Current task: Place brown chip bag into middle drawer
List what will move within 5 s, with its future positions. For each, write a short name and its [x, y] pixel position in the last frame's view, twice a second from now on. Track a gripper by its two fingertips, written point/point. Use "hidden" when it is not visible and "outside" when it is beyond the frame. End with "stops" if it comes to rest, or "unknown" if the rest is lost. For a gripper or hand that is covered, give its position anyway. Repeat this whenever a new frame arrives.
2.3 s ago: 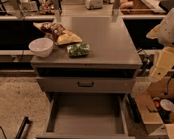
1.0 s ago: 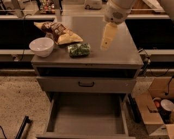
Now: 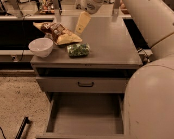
brown chip bag: [58, 33] [58, 33] [58, 33] [58, 33] [58, 33] [58, 33] [58, 33] [60, 31] [62, 28] [65, 23] [69, 16]
robot gripper with yellow fingers: [77, 34]/[82, 7] [76, 32]/[81, 6] [70, 34]/[76, 8] [66, 40]/[70, 13] [63, 43]/[66, 17] [62, 45]/[65, 20] [60, 47]/[63, 23] [60, 40]/[62, 23] [60, 33]/[61, 24] [61, 22]/[61, 18] [65, 4]/[63, 1]

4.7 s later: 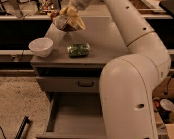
brown chip bag: [67, 21] [67, 14] [64, 7] [56, 7] [52, 11] [54, 17] [51, 17] [44, 27] [55, 46] [78, 62] [86, 68]
robot gripper with yellow fingers: [63, 15]/[62, 11] [65, 4]/[63, 1] outside outside outside outside outside [43, 11]/[41, 6] [56, 29]/[54, 24] [79, 50]/[77, 46] [87, 58]/[85, 54]

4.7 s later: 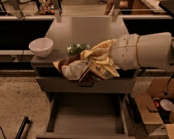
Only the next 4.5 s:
brown chip bag: [86, 67] [87, 68] [88, 79] [90, 93] [91, 105] [94, 112] [98, 119] [98, 121] [95, 126] [94, 126]
robot gripper with yellow fingers: [87, 58]/[85, 53] [87, 58]/[85, 54] [89, 70]/[88, 65] [93, 86]/[92, 81] [97, 99]/[97, 94] [99, 107]/[99, 103] [101, 115]/[101, 112] [102, 118]/[100, 108] [107, 128]/[102, 97] [108, 130]/[104, 96]

